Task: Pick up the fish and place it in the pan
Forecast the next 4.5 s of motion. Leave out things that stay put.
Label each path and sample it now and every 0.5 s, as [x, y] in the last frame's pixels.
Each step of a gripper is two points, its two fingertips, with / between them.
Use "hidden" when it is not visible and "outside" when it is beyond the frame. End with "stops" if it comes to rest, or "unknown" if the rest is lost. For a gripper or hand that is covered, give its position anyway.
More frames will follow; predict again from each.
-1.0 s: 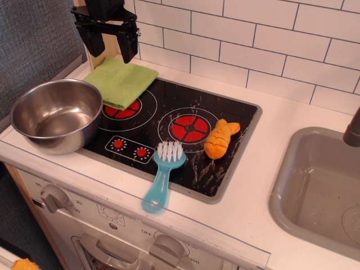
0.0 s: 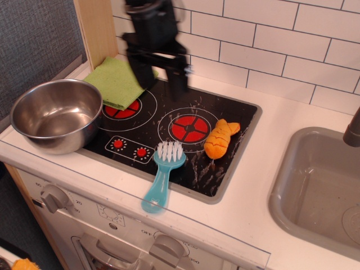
orange toy fish: [220, 138] [220, 138] [220, 138] [225, 139] [233, 124] [141, 70] [52, 48] [53, 85] [53, 122] [52, 123]
black robot gripper: [148, 86]/[179, 97] [180, 120]/[214, 135] [199, 140]/[234, 155] [208, 148]/[232, 159] [216, 132]/[235, 141] [127, 83]/[147, 88] [39, 65]/[60, 68] [30, 71]/[57, 76] [21, 76]/[55, 84] [38, 76]/[69, 88]

